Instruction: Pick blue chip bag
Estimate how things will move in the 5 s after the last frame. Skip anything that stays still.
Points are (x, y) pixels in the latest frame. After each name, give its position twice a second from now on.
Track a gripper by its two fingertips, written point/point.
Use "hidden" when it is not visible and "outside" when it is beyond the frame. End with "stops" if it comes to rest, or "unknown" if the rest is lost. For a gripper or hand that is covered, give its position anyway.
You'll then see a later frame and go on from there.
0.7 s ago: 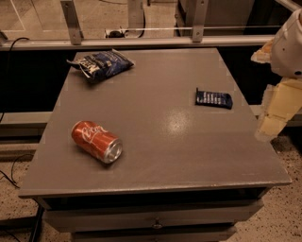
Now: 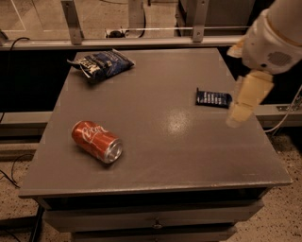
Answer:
blue chip bag: (101, 66) (101, 66) (101, 66) (101, 66) (101, 66) (101, 66) (101, 66) (100, 66) (98, 66) (98, 65) (103, 56)
robot gripper with yellow fingers: (232, 124)/(228, 53) (200, 109)/(202, 44) (168, 94)/(176, 36) (155, 89)/(170, 37) (132, 78)/(148, 37) (122, 77)/(138, 42) (111, 76)/(128, 46) (106, 75)/(121, 50) (103, 72)/(113, 55) (105, 64)/(110, 57) (110, 50)/(114, 44)

